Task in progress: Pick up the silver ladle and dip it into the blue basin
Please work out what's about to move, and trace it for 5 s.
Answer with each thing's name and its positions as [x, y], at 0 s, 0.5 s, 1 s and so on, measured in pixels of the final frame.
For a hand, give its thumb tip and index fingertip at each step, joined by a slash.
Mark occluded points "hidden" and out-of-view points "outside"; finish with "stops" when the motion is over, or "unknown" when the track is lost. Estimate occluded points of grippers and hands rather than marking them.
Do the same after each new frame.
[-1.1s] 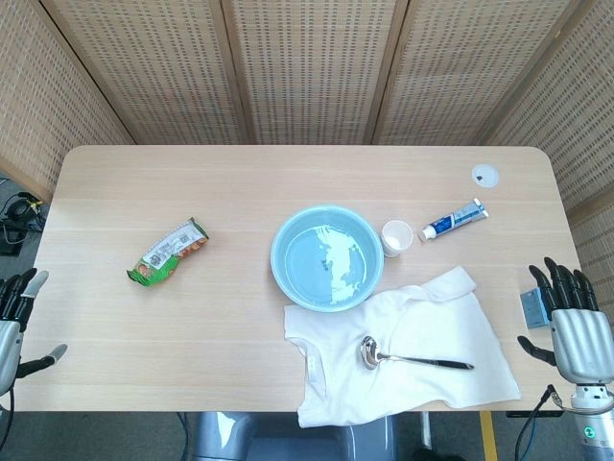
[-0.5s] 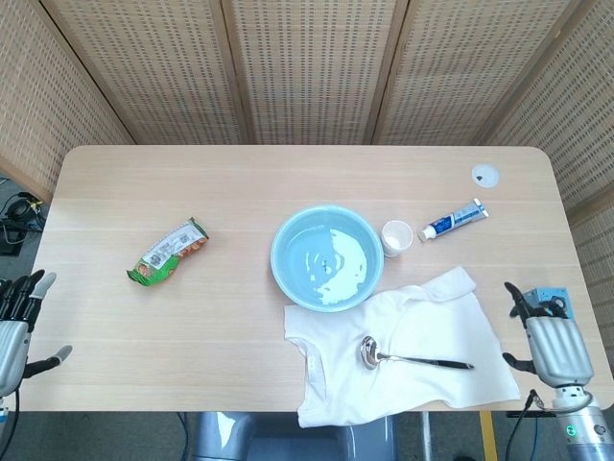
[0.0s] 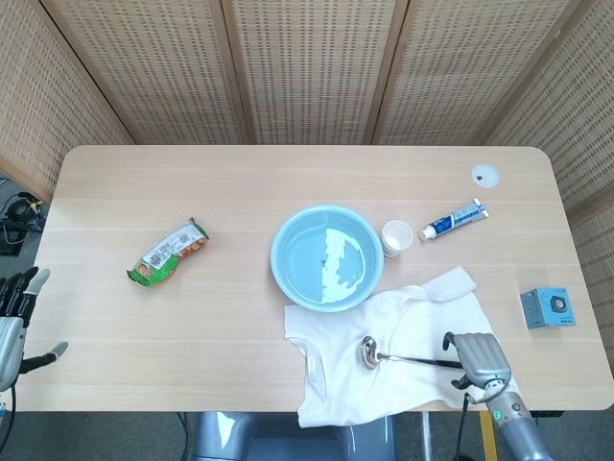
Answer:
silver ladle: [412, 358] [412, 358] [412, 358] [412, 358] [411, 355] [409, 352] [403, 347] [395, 319] [384, 265] [371, 241] [363, 246]
left robot hand: [67, 344]/[48, 270] [68, 344]/[50, 271] [68, 344]/[51, 271] [67, 344]/[50, 271] [67, 344]/[50, 271] [66, 343]/[47, 269] [65, 342]/[45, 268] [64, 339]/[43, 266] [62, 336]/[40, 263] [57, 333]/[33, 261] [53, 332]/[29, 260]
right robot hand: [453, 382]/[445, 349] [441, 373]/[438, 351] [436, 371]/[435, 352] [437, 363]/[437, 353] [438, 357]/[438, 352] [438, 350]/[438, 346] [435, 339]/[433, 334] [427, 305]/[425, 300] [412, 253]/[410, 247] [388, 232]/[386, 225] [376, 237]/[372, 230]

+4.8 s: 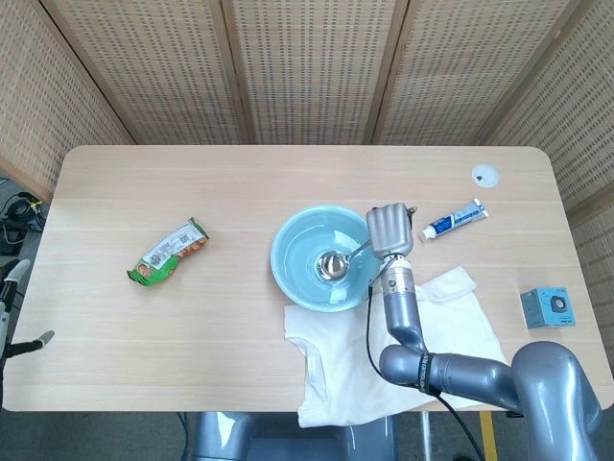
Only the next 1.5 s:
right robot hand: [376, 236]/[373, 230] [375, 237]/[371, 231] [370, 247]/[366, 241] [376, 243]/[373, 236]

